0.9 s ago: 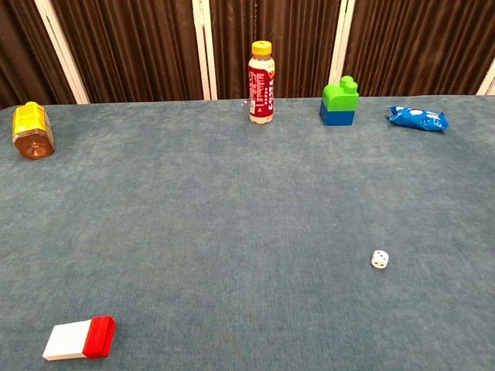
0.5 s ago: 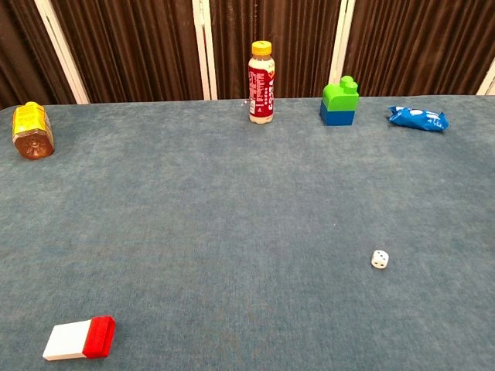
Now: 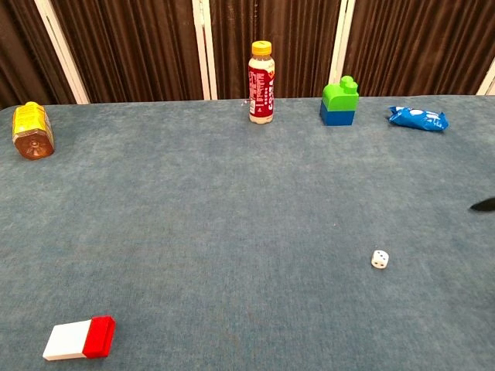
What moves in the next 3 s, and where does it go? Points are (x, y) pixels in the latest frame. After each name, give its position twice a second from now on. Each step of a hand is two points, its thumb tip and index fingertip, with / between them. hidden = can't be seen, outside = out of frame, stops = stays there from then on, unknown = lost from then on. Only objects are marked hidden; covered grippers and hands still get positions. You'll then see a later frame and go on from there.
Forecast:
small white die: (380, 259) (380, 259) (380, 259) (381, 259) (390, 260) stops
robot hand: (493, 228)/(470, 208) (466, 274)/(397, 258) (452, 271)/(386, 256) (448, 272)/(383, 255) (465, 270)/(399, 253) (475, 237)/(411, 218) outside

